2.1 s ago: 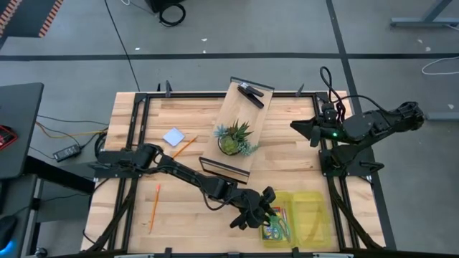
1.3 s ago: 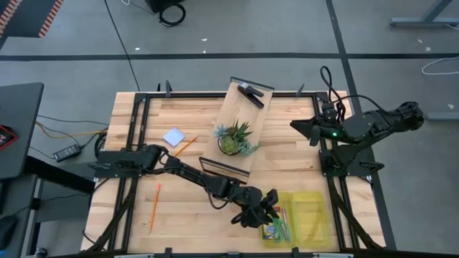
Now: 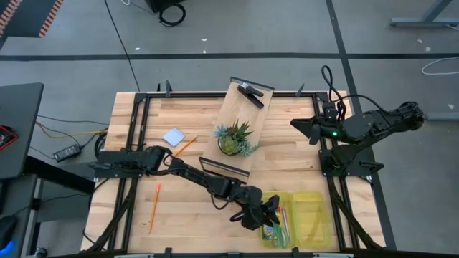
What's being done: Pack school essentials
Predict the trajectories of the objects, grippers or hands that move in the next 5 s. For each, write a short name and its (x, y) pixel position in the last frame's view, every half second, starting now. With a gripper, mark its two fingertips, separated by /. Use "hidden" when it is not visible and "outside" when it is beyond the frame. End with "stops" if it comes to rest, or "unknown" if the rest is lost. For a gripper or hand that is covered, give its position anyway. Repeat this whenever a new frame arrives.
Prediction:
green-handled scissors: (277, 231) (282, 233) (293, 236) (290, 232) (287, 229) stops
robot's left gripper: (280, 223)/(275, 226) (284, 222)/(279, 225) (295, 227)/(291, 230) (289, 224)/(284, 227) (288, 223)/(280, 227) (288, 226)/(281, 231) (282, 235)/(276, 239) (276, 227)/(273, 231) (265, 218)/(261, 221) (243, 179)/(241, 183) (218, 150)/(217, 153)

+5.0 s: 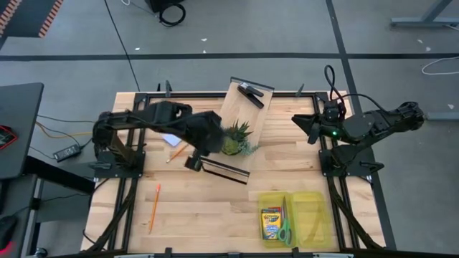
robot's left gripper: (218, 150)/(217, 153) (202, 136)/(201, 137) (192, 138)/(192, 138) (184, 142)/(185, 143) (186, 142)/(187, 144) (189, 133)/(193, 137) (189, 137)/(192, 142) (189, 134)/(193, 140) (192, 138)/(195, 143) (191, 141)/(193, 143) (192, 143)/(192, 144)

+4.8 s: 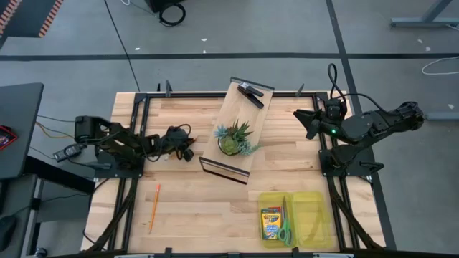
orange pencil: (181, 148) (182, 148) (184, 145) (187, 139) (190, 138) (190, 138) (191, 138) (192, 145) (189, 162) (184, 172) (184, 178)
robot's left gripper: (192, 144)/(192, 144) (196, 142)/(196, 143) (198, 138)/(198, 138) (200, 129)/(200, 129) (194, 132)/(195, 133) (187, 140)/(189, 143) (185, 140)/(188, 144) (186, 153)/(186, 153) (186, 165)/(186, 166) (182, 172)/(182, 172) (175, 183)/(175, 183)

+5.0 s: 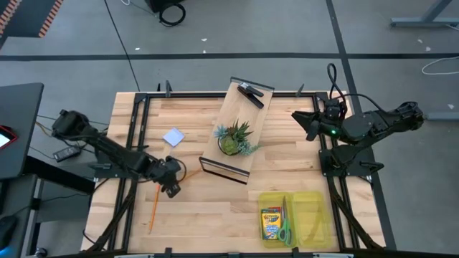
orange pencil: (184, 178) (182, 187) (181, 195) (183, 196) (184, 196) (183, 197) (179, 197) (180, 197) (187, 196) (191, 199) (198, 206)
robot's left gripper: (175, 183)/(175, 183) (171, 193)/(171, 194) (171, 196)/(171, 196) (174, 196)/(174, 197) (176, 198)/(175, 198) (174, 200)/(174, 200) (171, 207)/(171, 207) (171, 203)/(171, 204) (179, 193)/(179, 201) (182, 199)/(182, 200) (190, 205)/(190, 206)
robot's right gripper: (292, 115)/(294, 113) (269, 139)/(271, 137) (251, 175)/(252, 171) (231, 195)/(232, 189) (207, 207)/(209, 201) (197, 208)/(200, 202) (197, 201)/(199, 195) (197, 203)/(198, 197) (204, 205)/(205, 199) (208, 204)/(209, 197) (222, 207)/(223, 199)

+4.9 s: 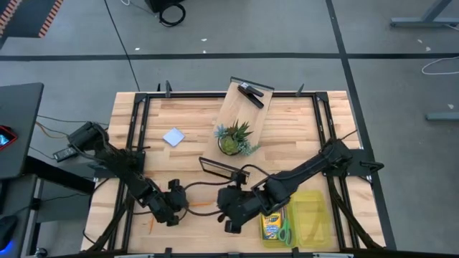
orange pencil: (195, 205) (208, 208) (217, 215) stops
robot's left gripper: (188, 204)/(188, 206) (202, 207)/(202, 209) (210, 215)/(210, 216) stops
robot's right gripper: (218, 206)/(219, 199) (240, 202)/(241, 194) (244, 218)/(244, 211) (242, 229)/(242, 222) (239, 228)/(240, 221) (223, 233)/(224, 226) (223, 224)/(224, 215) (226, 223)/(227, 214) (227, 224)/(228, 216) (227, 219)/(228, 216) (228, 218)/(228, 216)

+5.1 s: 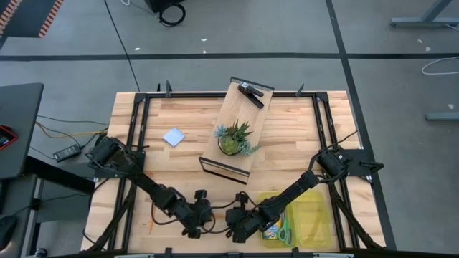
orange pencil: (219, 216) (224, 210) (239, 205) (265, 207) (283, 212) (288, 216) (289, 217) stops
robot's left gripper: (213, 215)/(212, 221) (205, 213)/(204, 222) (197, 207)/(196, 212) (191, 203)/(191, 206) (192, 202)/(192, 204) (192, 202)/(192, 204) (191, 202)/(191, 204) (190, 202)/(190, 203) (190, 203)/(190, 204) (169, 206)/(169, 208) (176, 201)/(176, 204)
robot's right gripper: (228, 218)/(228, 216) (233, 215)/(233, 213) (249, 209)/(250, 207) (282, 218)/(283, 216) (306, 227)/(308, 227) (296, 220)/(298, 219) (298, 221)/(300, 220) (299, 218)/(301, 218) (292, 218)/(298, 217) (278, 211)/(283, 210) (277, 170)/(280, 167)

